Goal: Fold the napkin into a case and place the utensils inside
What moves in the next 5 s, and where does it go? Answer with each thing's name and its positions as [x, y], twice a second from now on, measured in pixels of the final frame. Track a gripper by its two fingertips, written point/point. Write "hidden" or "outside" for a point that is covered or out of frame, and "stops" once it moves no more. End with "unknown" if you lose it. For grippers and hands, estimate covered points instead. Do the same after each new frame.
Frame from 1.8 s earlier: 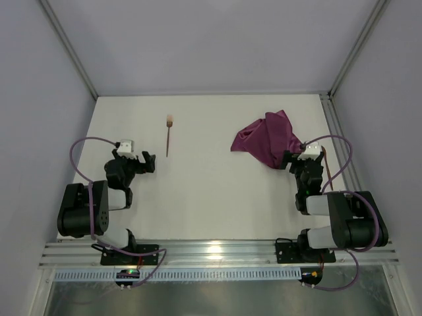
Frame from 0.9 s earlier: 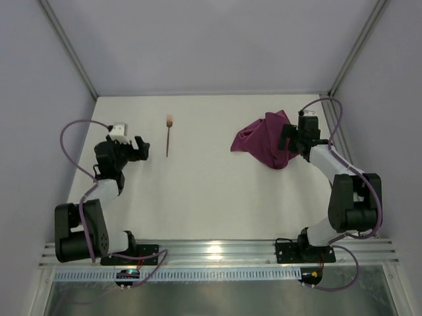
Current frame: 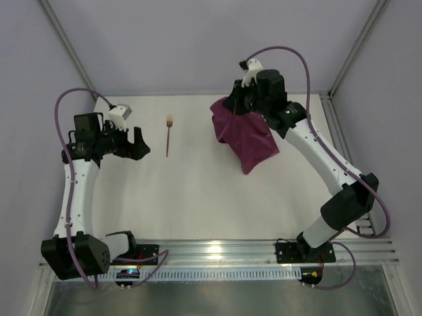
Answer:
purple cloth napkin: [245, 132] [232, 159] [221, 181] [221, 181] [221, 181] [220, 181] [220, 182] [216, 171] [211, 156] [244, 147] [288, 157]
robot's left gripper: [131, 144]/[150, 150] [149, 144]/[166, 156] [165, 172]/[177, 183] [163, 183]/[173, 190] [164, 184]/[172, 189] [166, 185]/[168, 186] [166, 185]/[166, 185] [164, 183]/[164, 183] [155, 141]/[155, 141] [109, 107]/[109, 107] [156, 113]/[156, 113]
robot's right gripper: [225, 104]/[225, 104] [241, 129]/[241, 129] [267, 153]/[282, 156] [217, 177]/[226, 173] [206, 183]/[216, 179] [210, 185]/[215, 183] [214, 181]/[216, 181] [220, 175]/[220, 175] [252, 118]/[252, 118] [321, 107]/[321, 107] [282, 92]/[282, 92]

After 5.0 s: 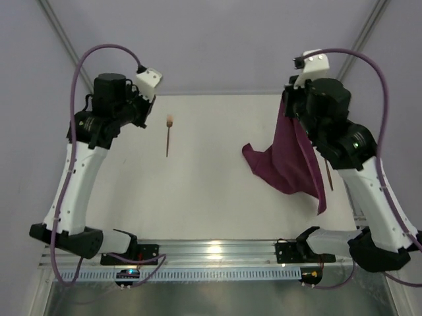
purple cloth napkin: [290, 158] [239, 139] [213, 146] [216, 185] [222, 186] [220, 173] [216, 168] [210, 180] stops
robot's left gripper: [151, 110]/[151, 110] [160, 123]/[175, 136] [172, 155]/[186, 173] [172, 189]/[178, 198] [178, 190]/[179, 192] [180, 162]/[180, 162] [154, 136]/[154, 136] [174, 128]/[185, 139] [188, 158]/[194, 173] [170, 199]/[172, 219] [176, 200]/[177, 213]
robot's right gripper: [287, 91]/[287, 91] [243, 71]/[243, 71] [236, 80]/[236, 80] [243, 118]/[243, 118] [265, 137]/[265, 137] [268, 138]/[268, 138] [290, 143]/[290, 143] [262, 149]/[262, 149] [259, 159]/[259, 159] stops

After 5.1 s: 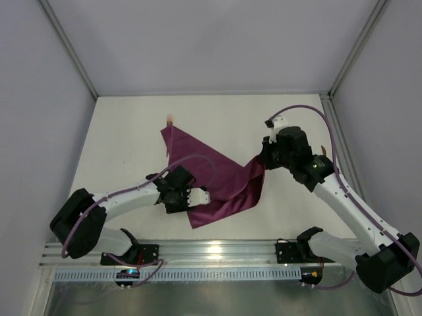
purple cloth napkin: [208, 182] [214, 178] [254, 161] [213, 145] [230, 89] [237, 90] [239, 139] [238, 158] [236, 161] [236, 154] [236, 150]
robot's left gripper: [176, 202]/[177, 210] [178, 183]/[178, 183] [136, 122]/[136, 122] [144, 77]/[144, 77] [152, 46]/[152, 46] [170, 87]/[170, 87] [174, 163]/[174, 163] [173, 198]/[173, 198] [172, 176]/[172, 176] [181, 131]/[181, 131] [185, 127]/[185, 127]
robot's right gripper: [259, 157]/[259, 157] [263, 149]/[263, 149] [314, 116]/[314, 116] [288, 86]/[288, 86] [304, 40]/[304, 40] [302, 84]/[302, 84] [288, 163]/[288, 163] [283, 186]/[283, 186] [290, 172]/[290, 172] [292, 140]/[292, 140] [289, 137]/[289, 137]

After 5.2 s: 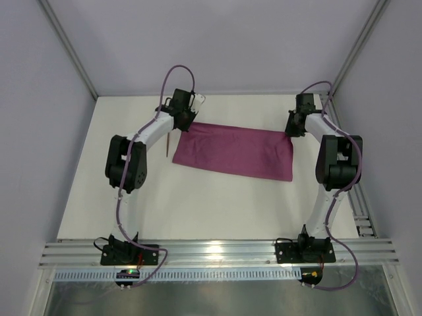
purple cloth napkin: [236, 150] [236, 149] [237, 148] [237, 146] [237, 147] [237, 147] [237, 147] [236, 148] [236, 148] [235, 149] [230, 161]
robot's left gripper: [186, 127]/[186, 127] [186, 129]/[186, 129] [186, 127]/[186, 127] [186, 120]/[186, 120] [183, 121]/[189, 125] [179, 130]/[182, 132] [179, 157]/[180, 158] [174, 158]/[180, 163] [177, 164]/[182, 174] [178, 166]/[179, 166] [172, 180]/[172, 180]
robot's right gripper: [288, 136]/[288, 136] [286, 136]/[286, 136] [287, 134]/[287, 134] [289, 127]/[289, 127] [282, 131]/[292, 134] [294, 129]/[303, 131] [282, 171]/[282, 171] [289, 169]/[289, 169] [291, 166]/[300, 172] [290, 173]/[292, 174] [291, 182]/[291, 182]

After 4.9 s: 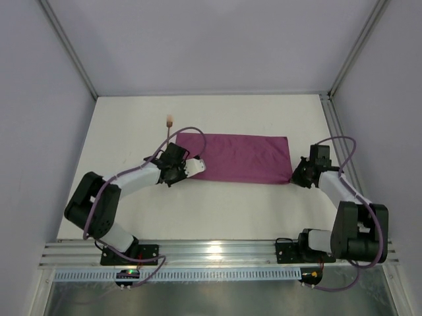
purple cloth napkin: [231, 158] [229, 173] [228, 174] [228, 175] [229, 173] [229, 174] [229, 174] [228, 174] [228, 175] [220, 174] [214, 173]
robot's left gripper: [173, 177]/[173, 177] [168, 198]/[169, 201] [172, 185]/[173, 186] [168, 198]/[168, 198] [169, 195]/[169, 195] [169, 195]/[169, 195] [170, 194]/[171, 196] [164, 191]/[165, 194] [160, 182]/[163, 185] [166, 186]/[169, 188] [167, 186]/[169, 188]
robot's right gripper: [291, 180]/[291, 180] [288, 184]/[299, 193] [271, 175]/[271, 175] [244, 191]/[244, 191] [269, 196]/[269, 196] [290, 197]/[290, 197] [288, 192]/[297, 200] [286, 192]/[290, 197] [289, 196]/[289, 196] [262, 181]/[262, 181] [231, 177]/[231, 177]

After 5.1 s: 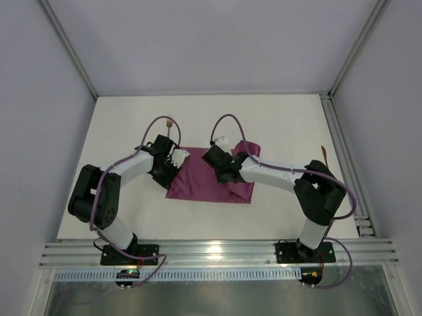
purple cloth napkin: [214, 173] [205, 174] [201, 174] [198, 174] [198, 174] [198, 174] stops
robot's right gripper: [225, 177]/[225, 177] [196, 181]/[196, 181] [182, 183]/[182, 183] [175, 184]/[175, 184] [175, 190]/[175, 190] [173, 192]/[173, 192] [164, 194]/[174, 188] [205, 187]/[205, 187] [220, 198]/[220, 198] [225, 200]/[225, 200] [218, 171]/[218, 171]

